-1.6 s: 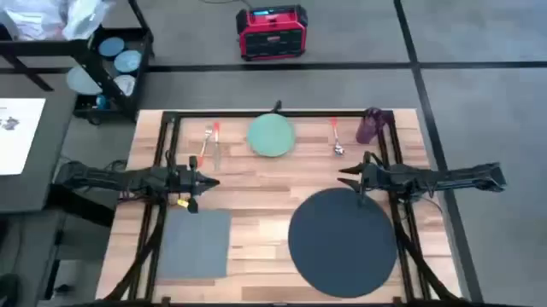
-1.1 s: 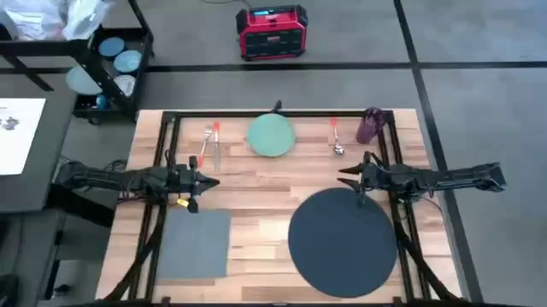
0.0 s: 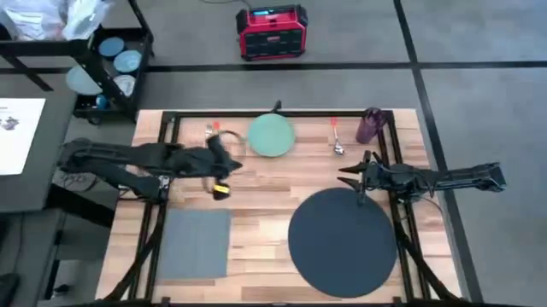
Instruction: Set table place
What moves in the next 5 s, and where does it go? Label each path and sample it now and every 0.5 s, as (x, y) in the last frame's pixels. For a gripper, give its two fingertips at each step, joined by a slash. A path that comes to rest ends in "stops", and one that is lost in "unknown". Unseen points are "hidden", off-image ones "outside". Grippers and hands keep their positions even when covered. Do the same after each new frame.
round dark placemat: (343, 242) (343, 242) (343, 242) (339, 240) (330, 235) (321, 230) (302, 219) (303, 216) (310, 218) stops
left gripper: (242, 165)/(242, 166) (266, 185)/(265, 186) (290, 205)/(289, 206) (302, 215)/(300, 217) (296, 211)/(294, 213) (289, 207)/(288, 209) (274, 198)/(272, 199) (277, 195)/(276, 196) (280, 189)/(279, 190) (275, 178)/(274, 180) (272, 176)/(272, 178)

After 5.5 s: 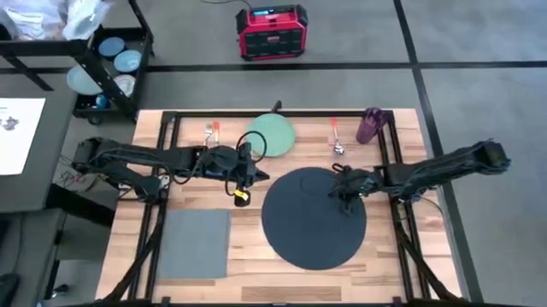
round dark placemat: (314, 218) (314, 218) (314, 218) (313, 218) (311, 219) (308, 220) (304, 218) (301, 218) stops
left gripper: (270, 177)/(270, 178) (271, 178)/(271, 179) (272, 179)/(272, 181) (271, 182)/(271, 184) (271, 184)/(271, 186) (271, 186)/(271, 188) (271, 187)/(271, 188) (270, 187)/(270, 189) (270, 188)/(270, 189) (270, 188)/(270, 189) (271, 177)/(271, 180)
right gripper: (329, 192)/(329, 195) (328, 202)/(329, 205) (332, 208)/(333, 211) (325, 209)/(326, 212) (316, 211)/(317, 213) (308, 209)/(309, 211) (302, 204)/(302, 207) (296, 202)/(297, 205) (294, 198)/(295, 201) (292, 197)/(293, 199) (295, 186)/(296, 189)

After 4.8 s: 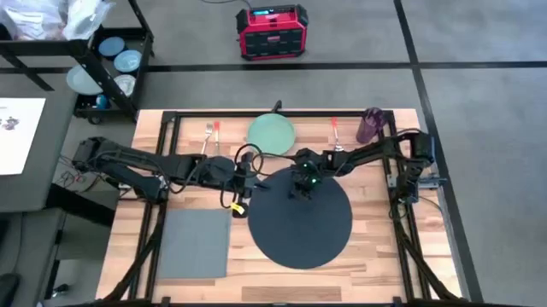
light green plate: (271, 135) (271, 135) (271, 135) (272, 135) (272, 135) (272, 133) (269, 129) (278, 146) (289, 178) (297, 201) (299, 209)
left gripper: (271, 188)/(271, 189) (267, 160)/(267, 165) (252, 136)/(251, 148) (264, 140)/(260, 151) (267, 143)/(262, 151) (265, 144)/(262, 149) (262, 143)/(260, 146) (269, 160)/(268, 164) (277, 191)/(275, 194) (282, 211)/(281, 214) (284, 217)/(282, 221)
right gripper: (289, 195)/(290, 198) (303, 176)/(304, 179) (314, 172)/(315, 175) (318, 173)/(319, 178) (319, 173)/(320, 179) (319, 174)/(321, 180) (322, 175)/(324, 181) (342, 174)/(343, 179) (353, 171)/(354, 175) (350, 170)/(350, 174) (348, 169)/(349, 173)

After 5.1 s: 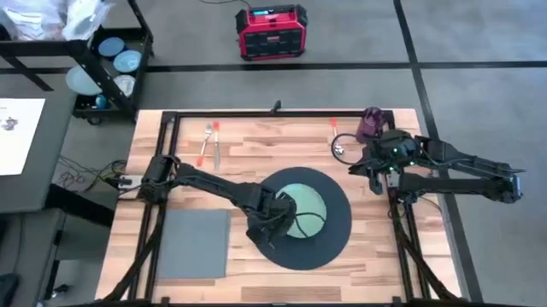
gray cloth napkin: (194, 244) (194, 244) (194, 244) (194, 244) (194, 244) (194, 244) (197, 241) (207, 229) (218, 225) (217, 225) (213, 226)
left gripper: (284, 218)/(282, 222) (286, 214)/(280, 224) (280, 200)/(273, 216) (258, 217)/(250, 235) (248, 222)/(238, 239) (237, 227)/(226, 244) (234, 227)/(224, 242) (235, 217)/(230, 228) (232, 217)/(231, 222) (224, 221)/(225, 225) (212, 227)/(214, 230)
right gripper: (348, 169)/(349, 173) (347, 169)/(348, 173) (348, 169)/(349, 173) (348, 169)/(349, 173) (348, 173)/(349, 178) (349, 178)/(350, 182) stops

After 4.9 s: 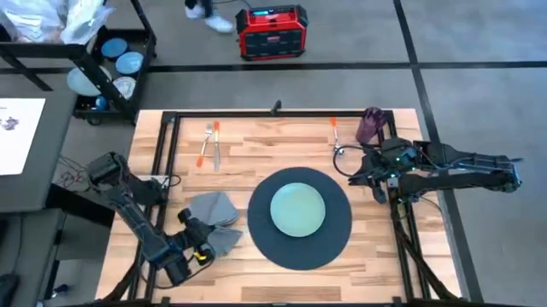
left gripper: (215, 225)/(216, 229) (203, 235)/(205, 238) (200, 231)/(203, 237) (200, 220)/(204, 225) (201, 219)/(204, 225) (201, 218)/(204, 224) (201, 218)/(204, 224) (201, 218)/(204, 224) (202, 214)/(206, 219) (211, 206)/(215, 211) (228, 208)/(230, 213)
right gripper: (348, 180)/(349, 185) (349, 181)/(350, 185) (332, 171)/(332, 178) (293, 201)/(295, 206) (270, 215)/(273, 220) (256, 211)/(259, 216) (240, 215)/(244, 221) (232, 217)/(236, 225) (233, 211)/(238, 218) (251, 183)/(256, 189) (295, 150)/(298, 157)

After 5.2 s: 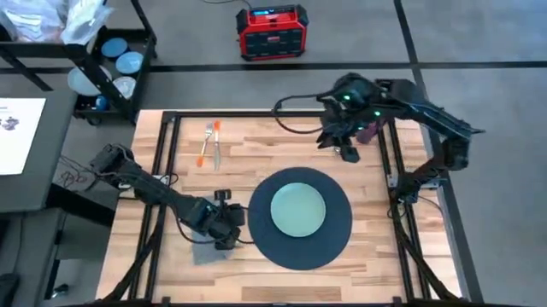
left gripper: (235, 211)/(236, 217) (237, 218)/(236, 222) (230, 217)/(229, 221) (222, 216)/(223, 219) (215, 215)/(216, 218) (208, 215)/(209, 218) (200, 216)/(202, 218) (198, 217)/(201, 220) (206, 220)/(208, 223) (216, 218)/(218, 221) (224, 217)/(225, 221)
right gripper: (316, 142)/(318, 148) (325, 143)/(327, 150) (325, 149)/(327, 155) (326, 154)/(328, 161) (327, 159)/(329, 166) (328, 166)/(332, 173) (329, 173)/(335, 179) stops

